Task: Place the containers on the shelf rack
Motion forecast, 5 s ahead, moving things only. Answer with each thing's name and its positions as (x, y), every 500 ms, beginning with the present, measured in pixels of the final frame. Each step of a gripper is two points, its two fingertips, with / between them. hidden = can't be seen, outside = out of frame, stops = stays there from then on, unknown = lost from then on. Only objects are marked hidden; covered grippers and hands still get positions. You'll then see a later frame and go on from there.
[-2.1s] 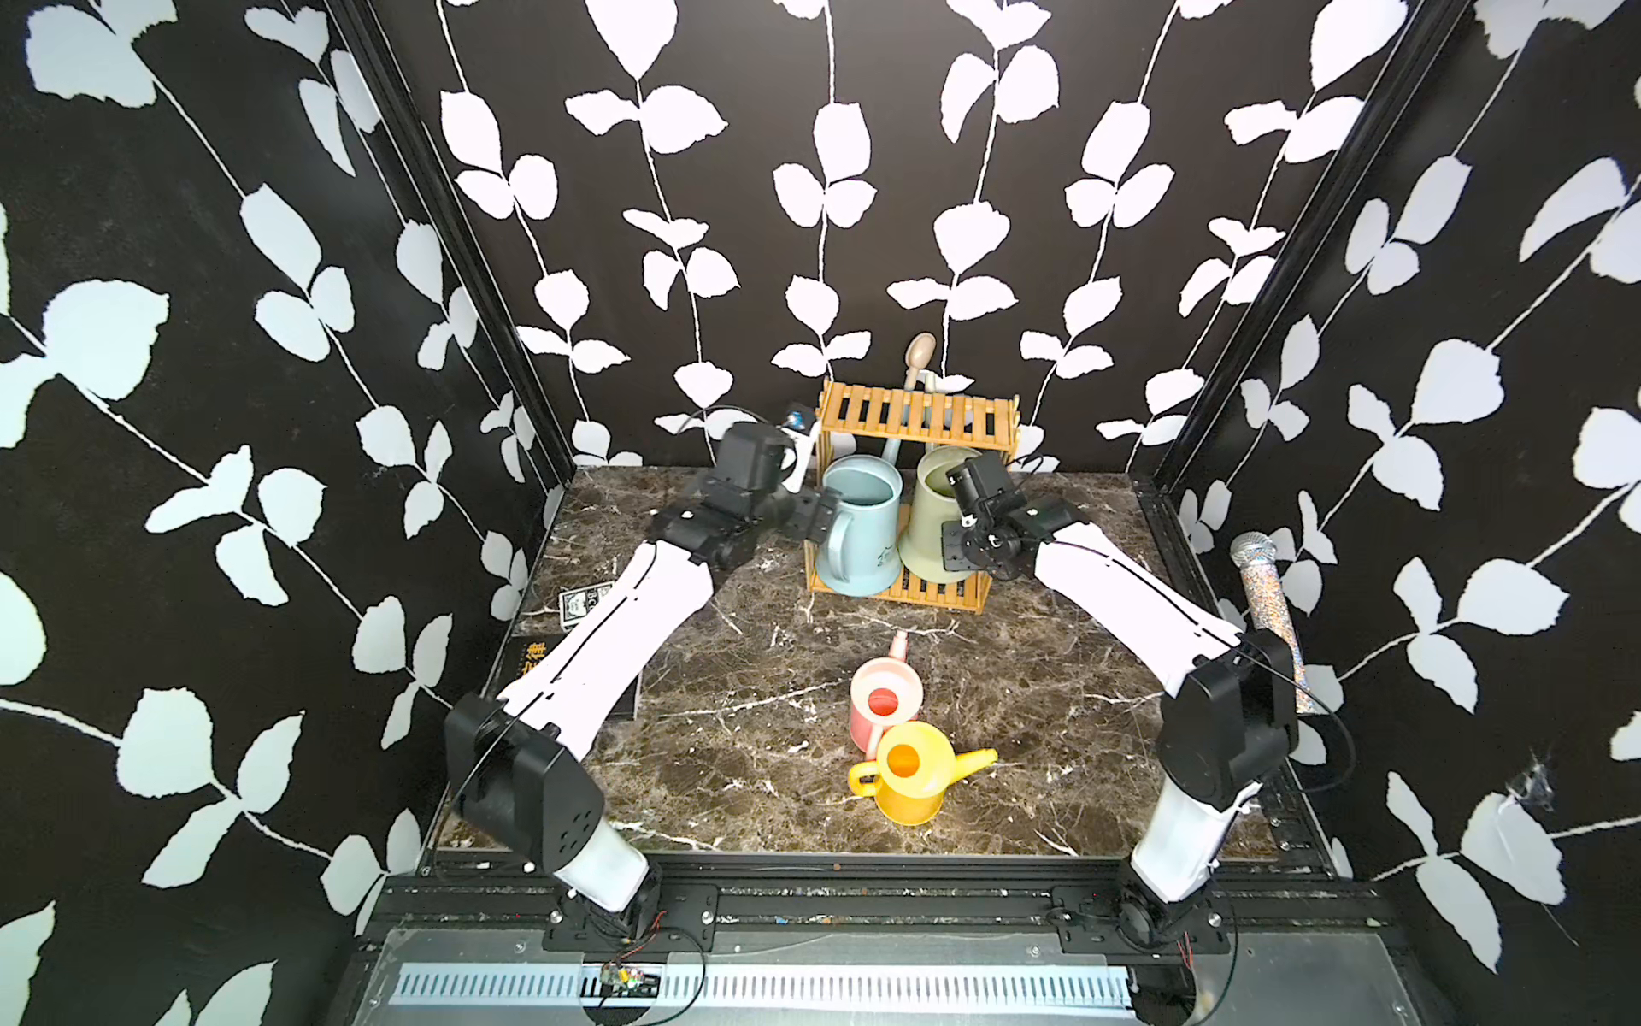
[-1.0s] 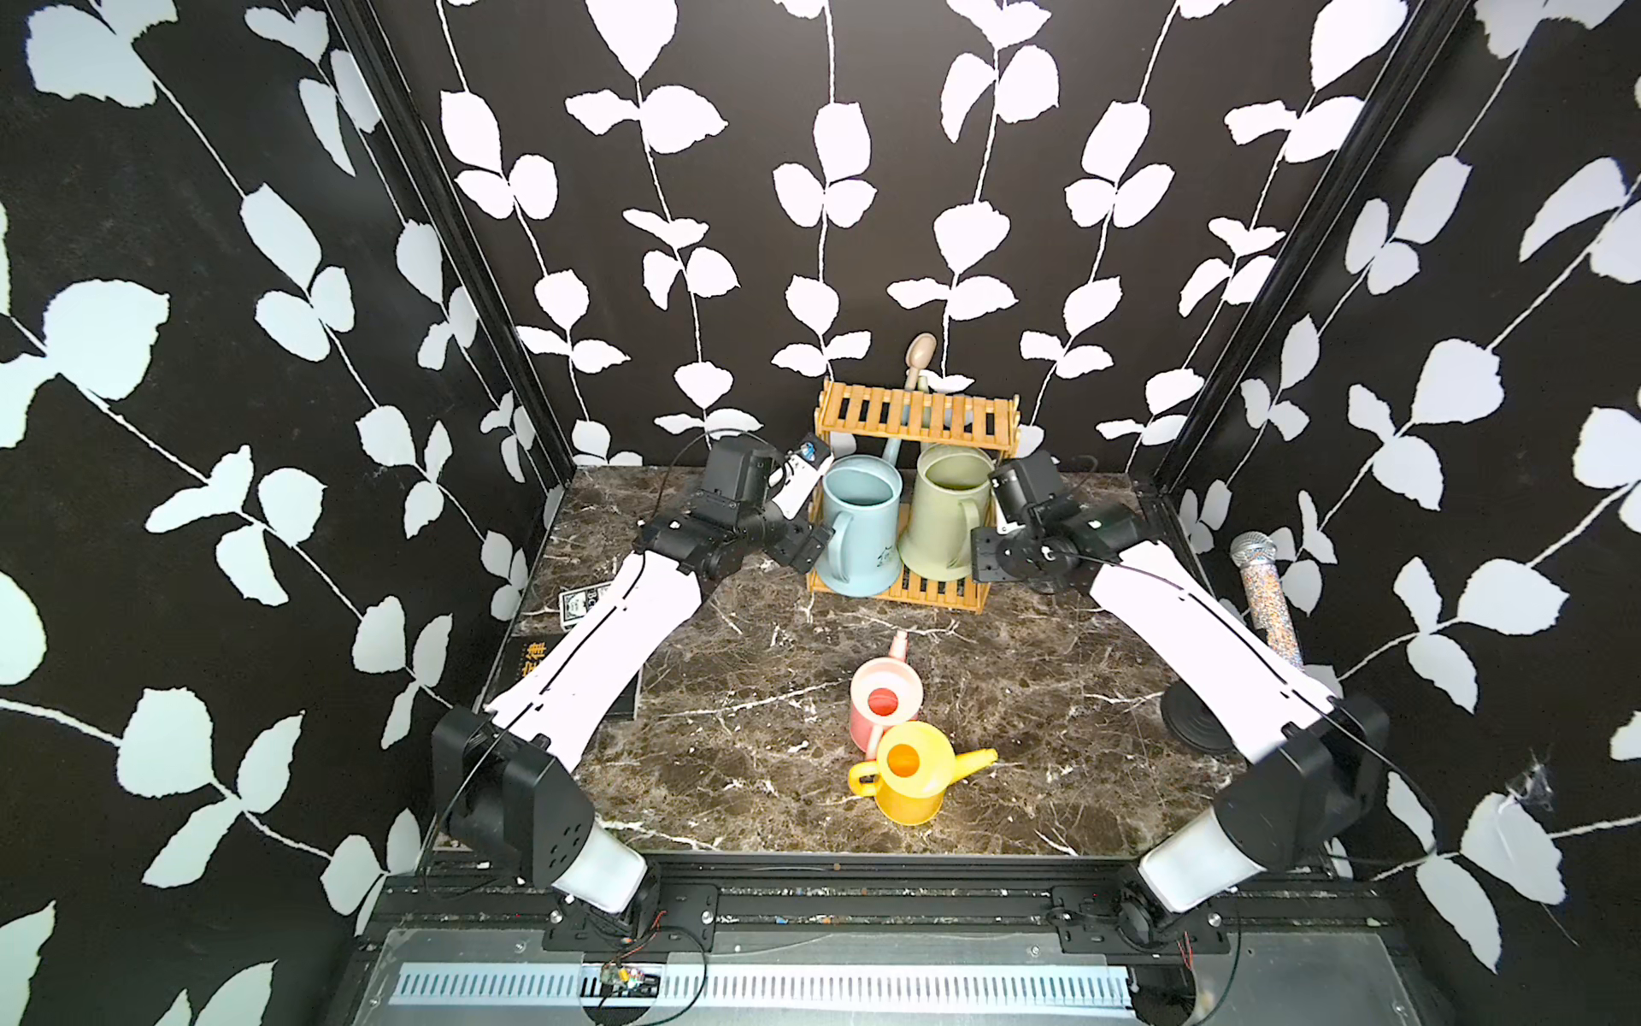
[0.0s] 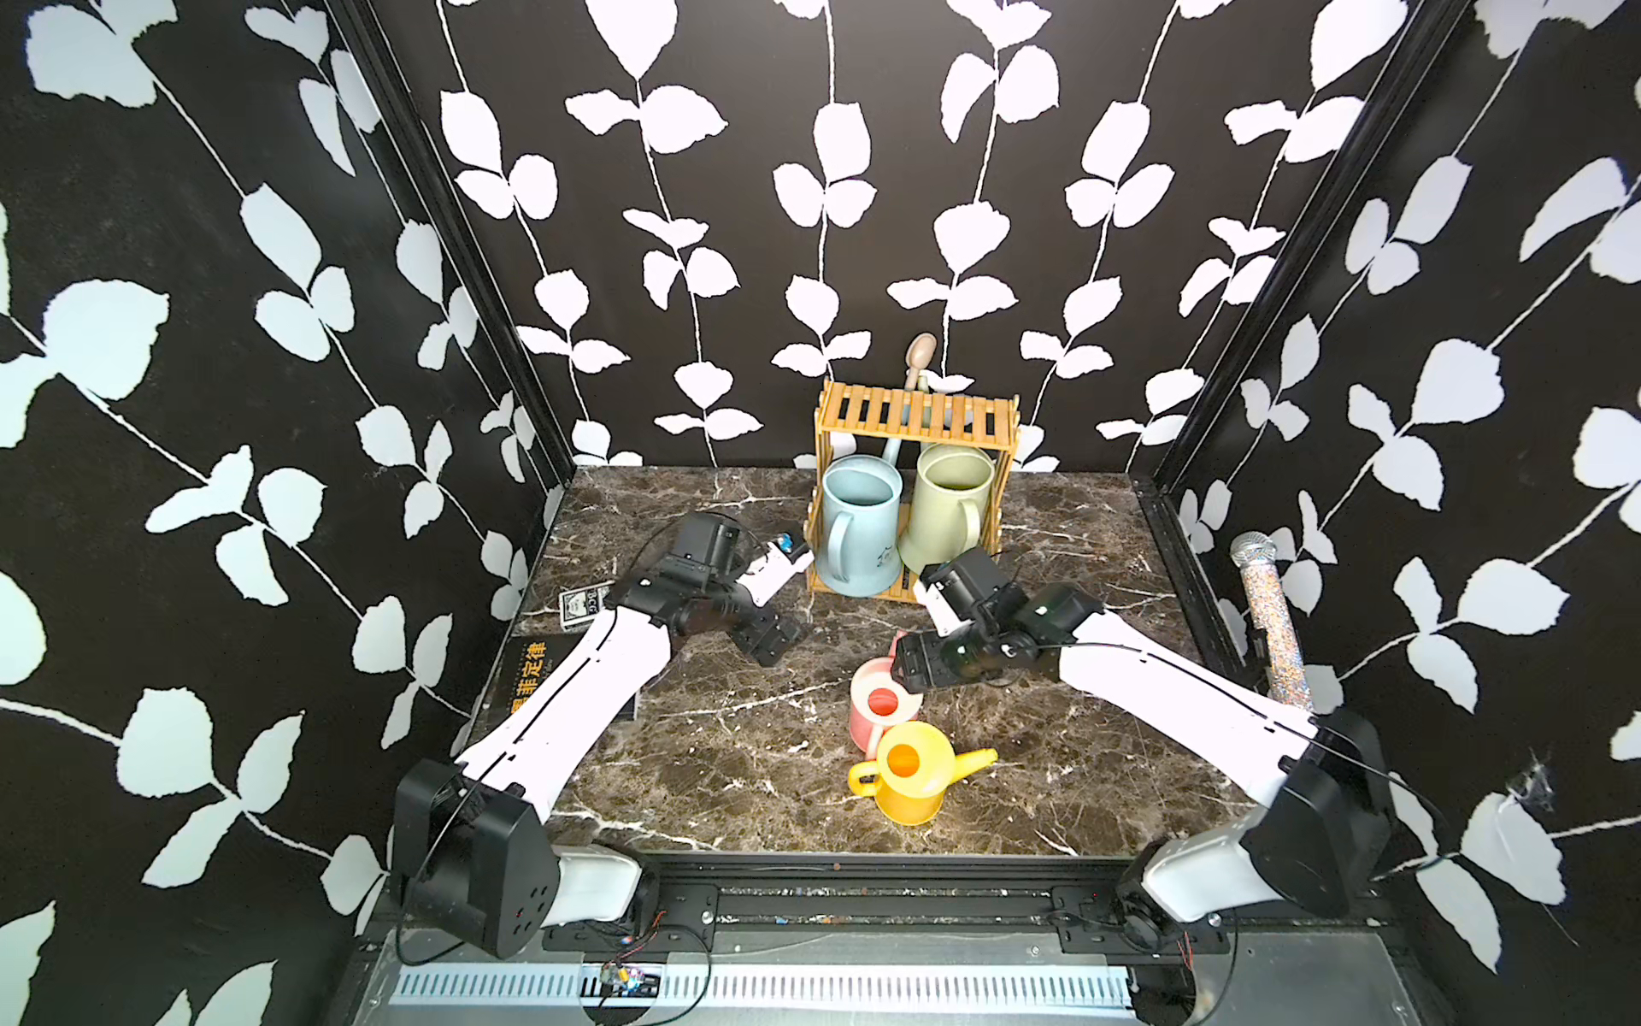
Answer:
small pink watering can: (885, 698) (880, 696) (854, 669) (849, 662) (851, 661) (852, 659) (859, 657) (874, 646) (897, 505) (897, 380) (882, 374)
robot's left gripper: (763, 590)/(804, 634) (737, 574)/(783, 612) (740, 577)/(786, 613) (793, 634)/(828, 673) (813, 667)/(845, 709) (809, 659)/(835, 689) (821, 677)/(825, 683) (834, 655)/(838, 662) (852, 525)/(858, 532) (860, 412)/(868, 418) (853, 410)/(860, 414)
robot's right gripper: (892, 675)/(942, 669) (885, 694)/(917, 689) (864, 663)/(886, 663) (855, 648)/(889, 648) (886, 627)/(926, 628) (935, 610)/(993, 617) (958, 599)/(1019, 606) (968, 595)/(1030, 603) (987, 592)/(1049, 604) (989, 602)/(1050, 614) (979, 609)/(1040, 620)

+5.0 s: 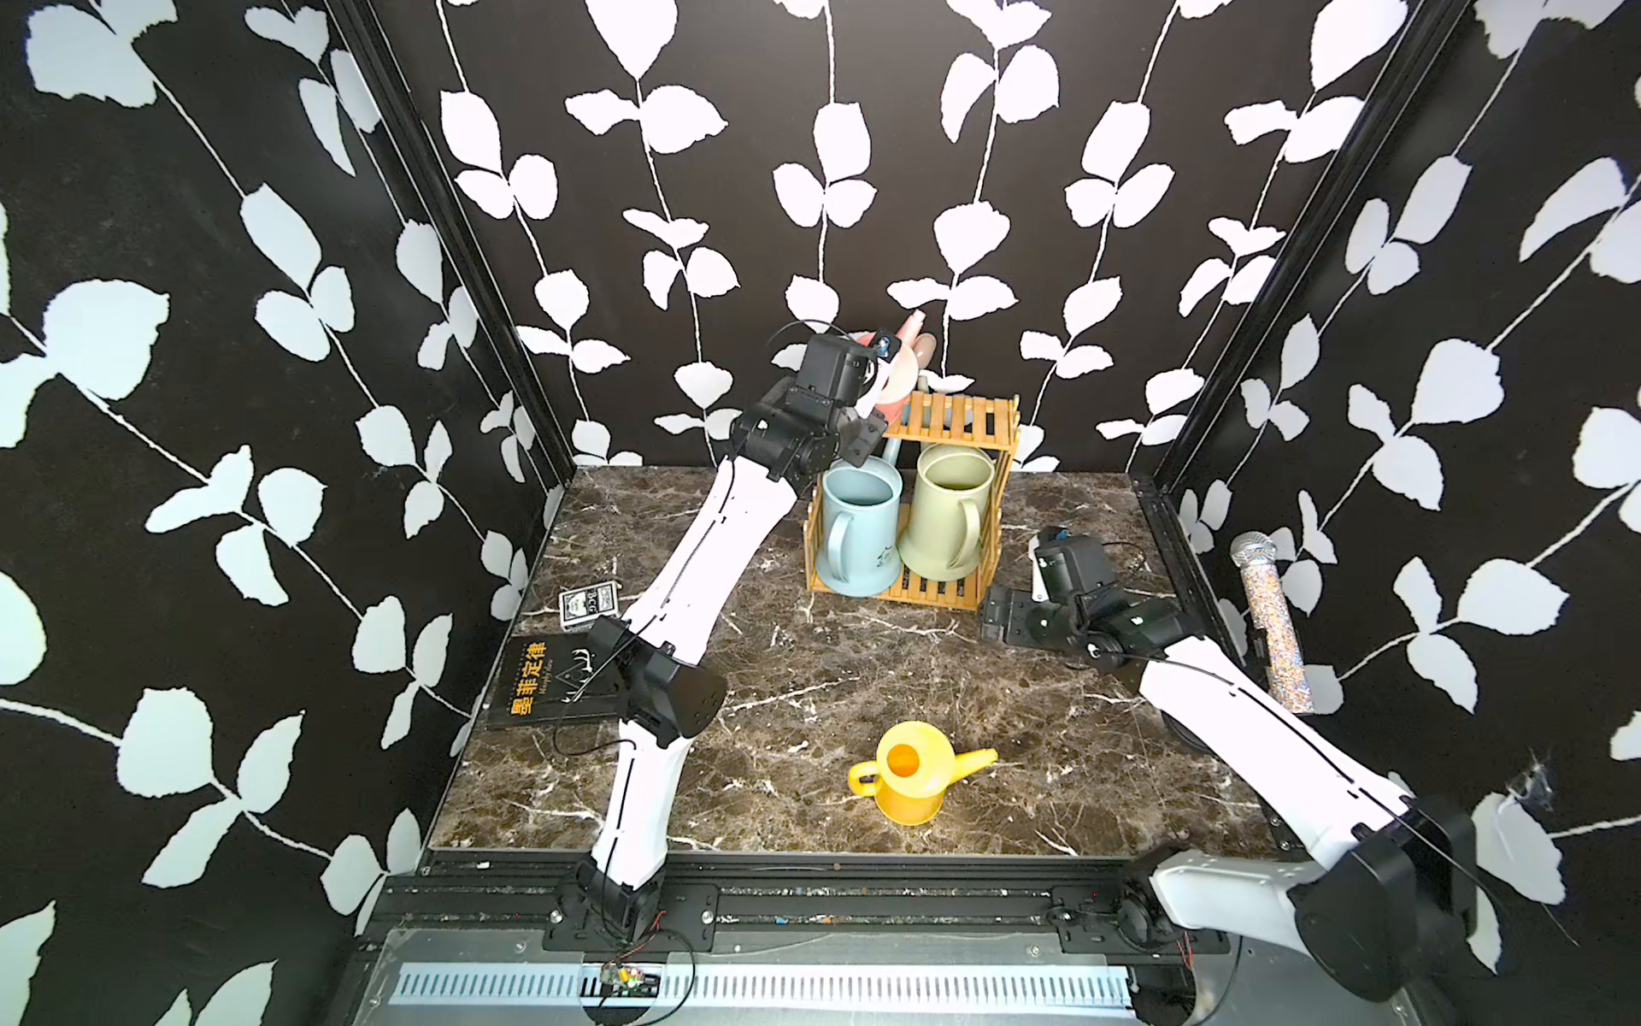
robot's left gripper: (853, 410)/(860, 414) (853, 406)/(861, 410) (847, 404)/(855, 408) (844, 411)/(852, 414) (810, 415)/(819, 417) (826, 429)/(834, 431) (834, 426)/(843, 429) (835, 413)/(854, 420) (830, 405)/(859, 416) (756, 374)/(818, 398) (669, 462)/(737, 478)
robot's right gripper: (979, 609)/(1040, 620) (972, 601)/(1027, 604) (973, 579)/(1003, 576) (981, 582)/(982, 582) (969, 625)/(969, 625) (964, 628)/(969, 627) (964, 638)/(988, 631) (966, 643)/(996, 636) (970, 646)/(1002, 640) (966, 701)/(1022, 696) (982, 789)/(1038, 803)

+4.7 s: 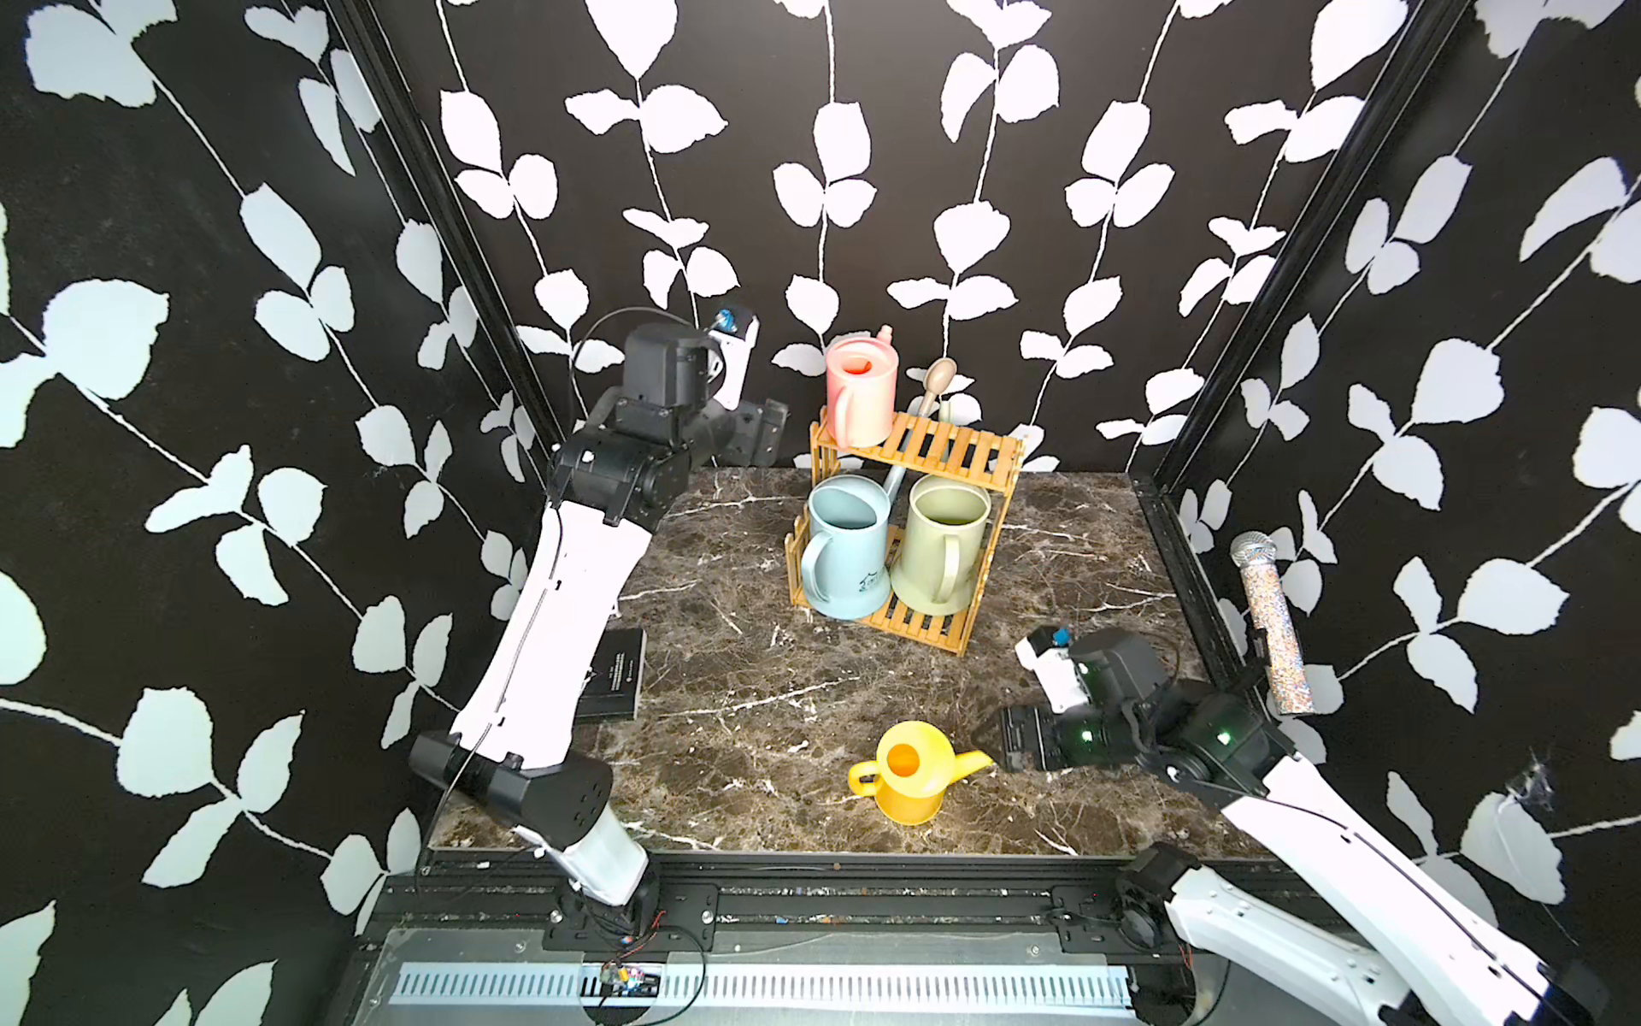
small yellow watering can: (913, 772) (913, 772) (887, 750) (872, 738) (869, 736) (869, 736) (878, 733) (885, 726) (890, 681) (918, 581) (968, 471)
robot's left gripper: (705, 390)/(776, 414) (646, 494)/(714, 506) (608, 521)/(675, 519) (603, 531)/(667, 522) (581, 534)/(644, 518) (582, 529)/(643, 511) (581, 526)/(642, 508) (580, 525)/(641, 506) (579, 529)/(640, 509) stops
robot's right gripper: (972, 740)/(1025, 738) (979, 785)/(1039, 805) (938, 741)/(998, 758) (905, 698)/(964, 704) (886, 735)/(950, 724) (845, 759)/(909, 739) (892, 772)/(940, 760) (899, 770)/(909, 767) (899, 745)/(909, 742) (955, 628)/(965, 626) (990, 510)/(1000, 511)

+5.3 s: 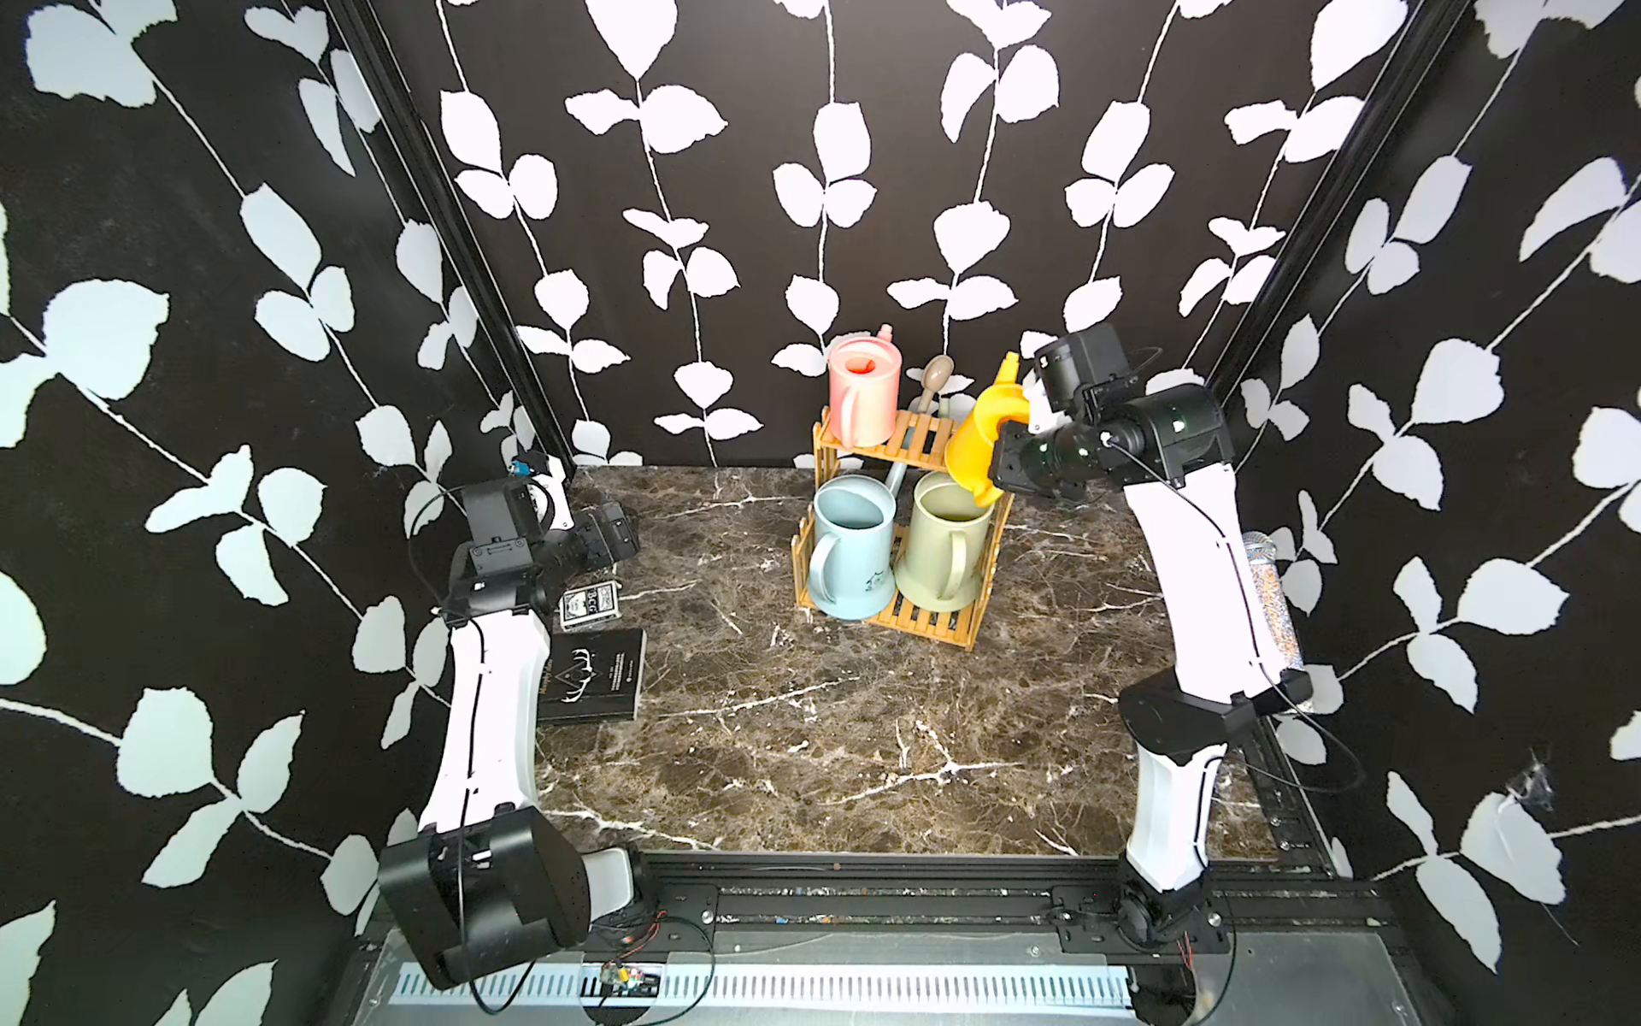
small yellow watering can: (990, 436) (981, 429) (974, 422) (969, 413) (970, 404) (972, 402) (973, 400) (981, 399) stops
large blue watering can: (854, 541) (854, 541) (854, 541) (854, 541) (854, 541) (854, 541) (856, 542) (867, 545) (879, 549) stops
robot's left gripper: (575, 537)/(634, 517) (576, 539)/(635, 519) (576, 540)/(635, 519) (576, 542)/(634, 521) (590, 539)/(644, 519) (664, 543)/(714, 529) (727, 540)/(774, 532) (767, 562)/(814, 561) (774, 574)/(823, 575) (783, 579)/(831, 581) (734, 579)/(787, 589)
robot's right gripper: (989, 473)/(998, 475) (969, 441)/(978, 445) (969, 436)/(983, 442) (962, 428)/(976, 434) (943, 415)/(963, 426) (960, 414)/(1017, 444) (1023, 514)/(1085, 537) (1071, 559)/(1136, 573) (1058, 586)/(1118, 594) (1060, 579)/(1121, 583) (1064, 575)/(1125, 579)

